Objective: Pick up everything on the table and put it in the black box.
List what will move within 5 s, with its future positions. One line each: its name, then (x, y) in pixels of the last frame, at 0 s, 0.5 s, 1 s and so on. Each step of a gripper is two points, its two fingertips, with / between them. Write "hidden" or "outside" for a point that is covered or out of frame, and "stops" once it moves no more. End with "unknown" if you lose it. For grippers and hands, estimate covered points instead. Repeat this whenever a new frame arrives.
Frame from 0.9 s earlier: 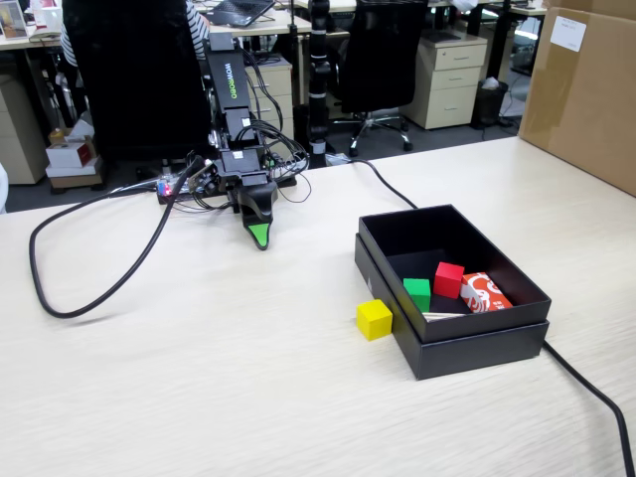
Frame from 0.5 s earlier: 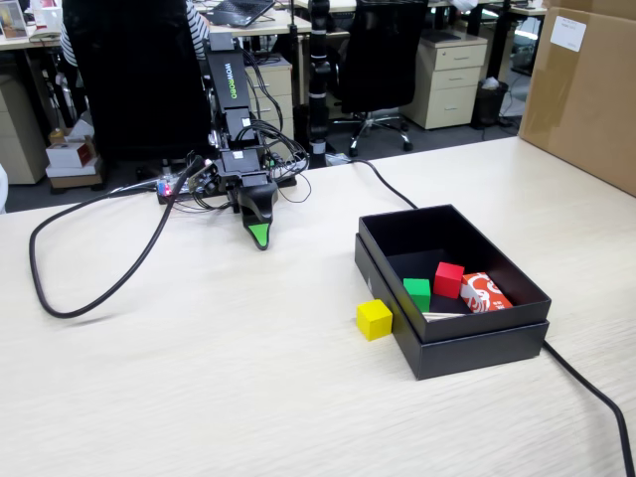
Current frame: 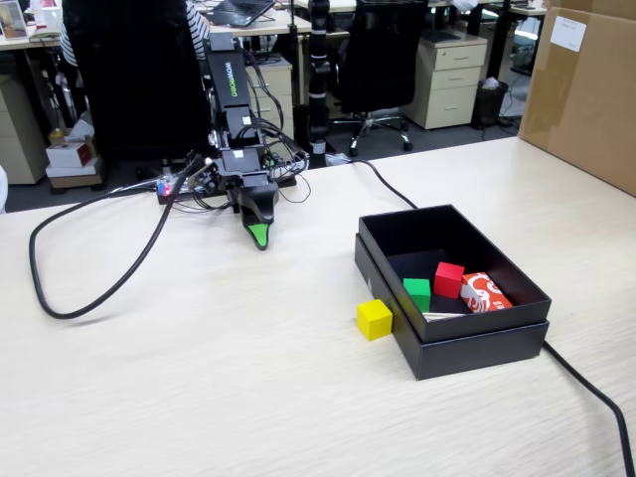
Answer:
yellow cube: (375, 320) (375, 320) (375, 320) (375, 320) (375, 320) (371, 312) (379, 287) (395, 254) (408, 232) (404, 252) (402, 264)
black gripper: (263, 248)/(263, 244) (259, 216)/(269, 205) (302, 227)/(323, 219) (337, 269)/(366, 274) (353, 301)/(384, 316) (356, 312)/(376, 326) (366, 293)/(382, 304) (383, 259)/(401, 269) (395, 235)/(418, 244) (389, 248)/(424, 258) (383, 224)/(426, 217)

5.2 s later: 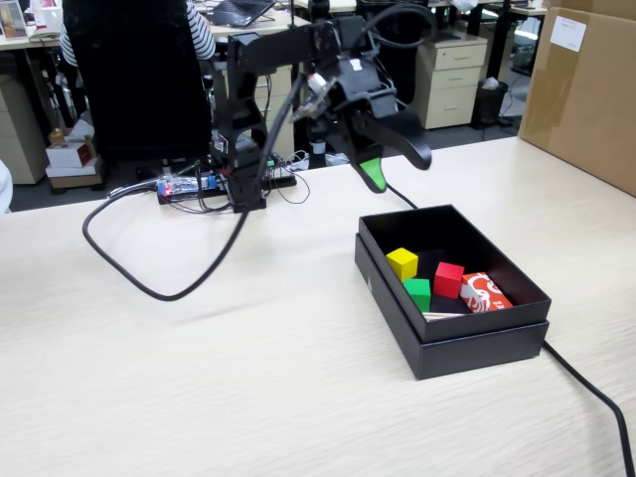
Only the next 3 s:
black gripper: (381, 192)/(424, 167) (294, 185)/(317, 166) (259, 201)/(265, 199) (258, 232)/(258, 229) (258, 247)/(258, 243) stops

